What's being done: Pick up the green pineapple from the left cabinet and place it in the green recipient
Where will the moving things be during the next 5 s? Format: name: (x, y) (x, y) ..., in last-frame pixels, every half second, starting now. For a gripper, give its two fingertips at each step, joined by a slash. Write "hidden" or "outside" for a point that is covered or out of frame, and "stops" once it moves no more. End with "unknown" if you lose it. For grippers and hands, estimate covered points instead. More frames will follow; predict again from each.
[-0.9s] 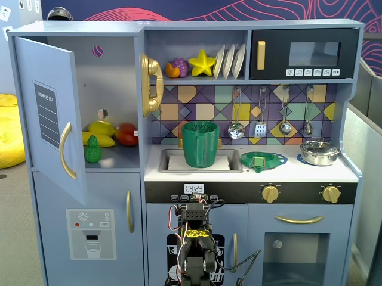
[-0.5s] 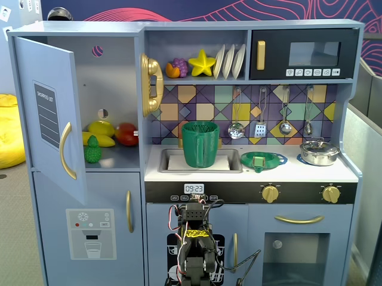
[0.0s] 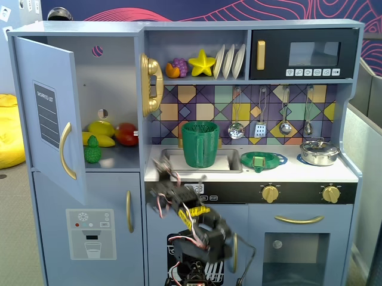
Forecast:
green toy pineapple: (93, 150) (93, 150) (93, 150) (93, 150) (92, 148) (94, 147) (111, 139) (121, 134) hidden hidden hidden
gripper: (155, 193)/(154, 193) (119, 149)/(109, 153) (113, 142)/(100, 147) (106, 142)/(92, 146) (97, 141)/(84, 146) (93, 139)/(81, 143) (102, 134)/(96, 137) (157, 122)/(152, 125) (204, 103)/(198, 104) (208, 106)/(202, 107) (206, 104)/(190, 107)

